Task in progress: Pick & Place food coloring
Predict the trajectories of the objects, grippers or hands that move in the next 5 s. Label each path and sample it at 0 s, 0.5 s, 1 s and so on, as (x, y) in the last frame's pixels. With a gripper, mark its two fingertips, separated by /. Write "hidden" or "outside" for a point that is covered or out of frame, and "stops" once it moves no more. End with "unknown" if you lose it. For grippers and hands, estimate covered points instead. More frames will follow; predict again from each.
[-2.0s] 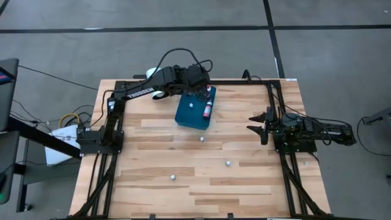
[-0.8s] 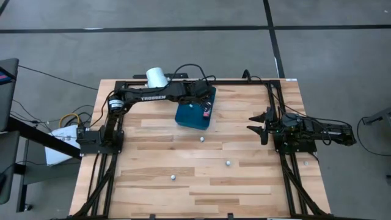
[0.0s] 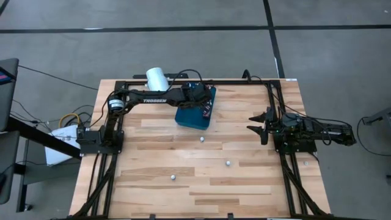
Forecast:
robot's left gripper: (199, 95)/(202, 99) (199, 97)/(202, 101) (198, 99)/(202, 102) (198, 99)/(202, 103) (198, 99)/(203, 104) (196, 99)/(202, 105) (192, 98)/(198, 104) (187, 106)/(194, 112) (183, 124)/(190, 130) (176, 144)/(184, 150) (169, 165)/(177, 169)

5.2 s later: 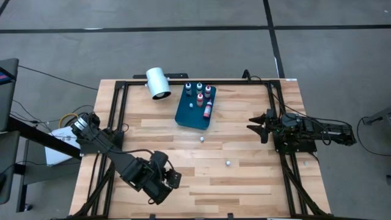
robot's left gripper: (167, 170)/(175, 173) (167, 173)/(176, 175) (167, 174)/(175, 175) (168, 173)/(176, 174) (170, 177)/(178, 178) (172, 176)/(180, 177) (174, 176)/(178, 176) (178, 167)/(181, 168) (183, 137)/(187, 138) (184, 108)/(187, 109) (182, 97)/(185, 99)

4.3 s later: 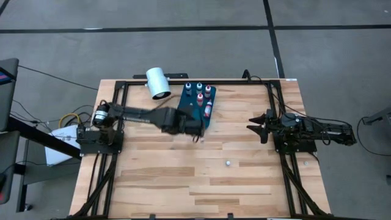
robot's left gripper: (186, 117)/(189, 118) (181, 99)/(184, 101) (185, 102)/(188, 103) (185, 111)/(187, 112) (186, 107)/(188, 109) (186, 106)/(188, 108) (187, 107)/(189, 108) (186, 106)/(189, 107) (185, 105)/(190, 108) (185, 104)/(190, 107) (173, 107)/(178, 110)

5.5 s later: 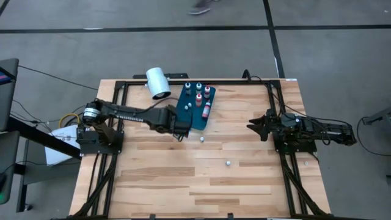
robot's left gripper: (163, 118)/(168, 122) (164, 126)/(169, 130) (160, 132)/(166, 135) (159, 130)/(163, 134) (153, 127)/(156, 131) (149, 123)/(152, 128) (152, 126)/(152, 132) (153, 130)/(154, 136) (155, 134)/(156, 140) (156, 136)/(156, 142) (156, 138)/(156, 144)
robot's right gripper: (247, 125)/(249, 121) (247, 126)/(247, 122) (247, 127)/(247, 122) (239, 127)/(239, 121) (218, 129)/(217, 120) (206, 137)/(206, 128) (205, 141)/(205, 133) (203, 144)/(201, 136) stops

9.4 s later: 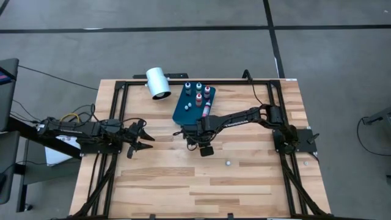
robot's right gripper: (201, 142)/(200, 138) (201, 140)/(201, 138) (202, 140)/(201, 138) (200, 138)/(199, 136) (201, 136)/(200, 134) (197, 124)/(197, 122) (193, 109)/(193, 107) (192, 109)/(192, 106) (191, 110)/(191, 108) (195, 114)/(195, 112) (198, 115)/(198, 113)

